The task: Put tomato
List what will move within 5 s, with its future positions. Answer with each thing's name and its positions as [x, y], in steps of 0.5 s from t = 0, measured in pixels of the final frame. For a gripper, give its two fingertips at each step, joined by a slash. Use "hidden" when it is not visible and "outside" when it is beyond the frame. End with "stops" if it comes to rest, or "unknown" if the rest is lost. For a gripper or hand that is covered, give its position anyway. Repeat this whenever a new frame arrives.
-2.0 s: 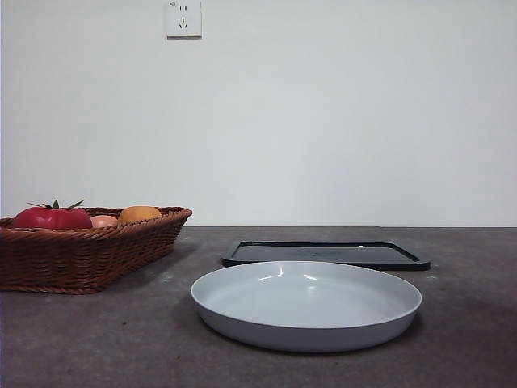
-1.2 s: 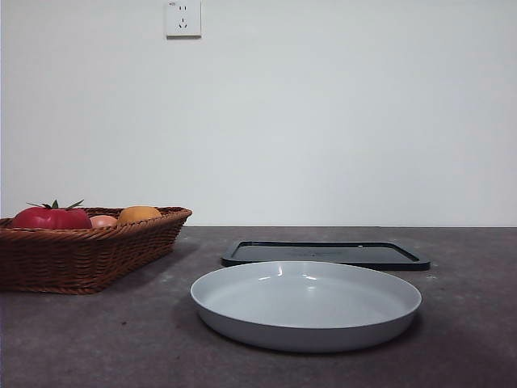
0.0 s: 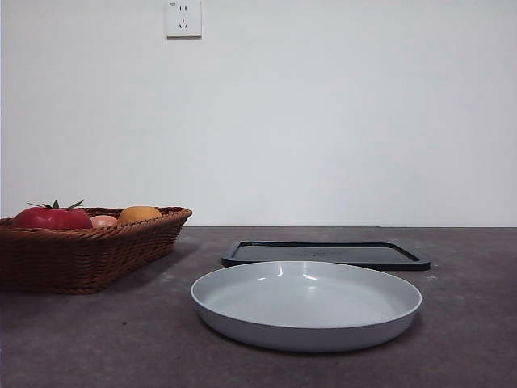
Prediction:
red tomato: [53, 238] [53, 238] [53, 238] [53, 238] [53, 238] [53, 238] [53, 238] [51, 238] [54, 233] [105, 150] [200, 129]
left gripper: outside outside outside [49, 68]/[0, 85] [79, 147]/[21, 158] [92, 186]/[37, 193] [93, 215]/[38, 220] [91, 236]/[37, 237] [92, 229]/[41, 231] [137, 140]/[86, 152] [230, 113]/[176, 135]

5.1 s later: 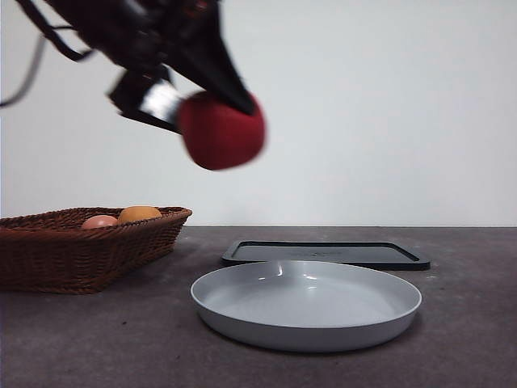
red tomato: [221, 130] [279, 216] [296, 256] [298, 264] [296, 269] [298, 267] [300, 265] [298, 267] [299, 266] [303, 266] [301, 156]
left gripper: [251, 112]/[196, 137] [314, 205]/[257, 214] [333, 248]/[275, 251] [338, 255]/[276, 259] [328, 212]/[262, 224] [210, 74]/[150, 112] [21, 38]/[0, 77] [18, 32]/[0, 71] stops
right gripper: outside outside outside outside outside [477, 0]/[513, 17] [407, 12]/[453, 83] [306, 120]/[360, 161] [267, 220]/[325, 235] [267, 262]/[327, 263] [271, 157]/[323, 158]

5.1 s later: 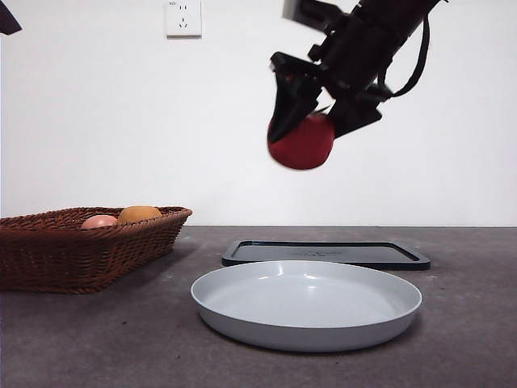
red tomato: [301, 141] [314, 183] [320, 231] stops
right gripper: [271, 141]/[322, 143] [288, 186]/[335, 183] [296, 232]/[341, 228] [304, 190]/[356, 193] [360, 46]/[417, 68] [466, 3]/[507, 24] outside outside outside outside outside

